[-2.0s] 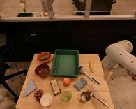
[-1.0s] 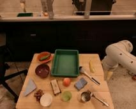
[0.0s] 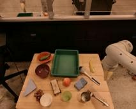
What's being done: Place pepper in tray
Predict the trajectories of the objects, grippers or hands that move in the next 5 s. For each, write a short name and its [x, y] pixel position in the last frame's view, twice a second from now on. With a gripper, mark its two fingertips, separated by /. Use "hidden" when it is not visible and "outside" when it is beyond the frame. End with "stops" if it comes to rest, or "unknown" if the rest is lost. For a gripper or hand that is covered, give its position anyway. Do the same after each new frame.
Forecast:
robot's right gripper: [105, 79]/[101, 64] [99, 78]/[95, 62] [90, 76]/[86, 61] [84, 76]/[81, 61] [84, 76]/[81, 61] [83, 75]/[80, 60] [72, 71]/[69, 57] [65, 67]/[63, 53] [63, 66]/[61, 52] [63, 66]/[61, 52] [60, 60]/[58, 47]

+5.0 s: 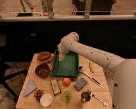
robot's right gripper: [60, 60]/[58, 47] [56, 58]/[54, 45] [53, 57]/[52, 44] [50, 57]/[50, 46] [50, 57]/[50, 46] [50, 58]/[49, 47] [49, 58]/[48, 47] [49, 58]/[48, 48] [48, 56]/[48, 51] [48, 54]/[48, 52] [48, 54]/[48, 52]

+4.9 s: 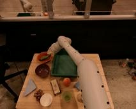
green pepper: [45, 57] [45, 57] [45, 57] [45, 57] [45, 57] [45, 57] [45, 57] [44, 55] [44, 53] [46, 52] [48, 52]
robot's right gripper: [48, 54]/[48, 52] [48, 54]/[48, 52] [48, 57]/[47, 50] [48, 59]/[47, 48] [48, 59]/[47, 48] [49, 57]/[48, 51] [49, 54]/[49, 53] [47, 52]/[46, 52] [45, 50]/[45, 50] [47, 50]/[46, 49] [49, 50]/[49, 49]

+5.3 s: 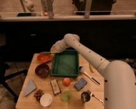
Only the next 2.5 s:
green pepper: [50, 53] [57, 55] [61, 57] [64, 60] stops
robot's right gripper: [51, 51]/[51, 50] [58, 53]/[58, 52] [61, 56]/[61, 55] [65, 59]/[65, 58] [65, 60]/[65, 59] [65, 60]/[65, 59]

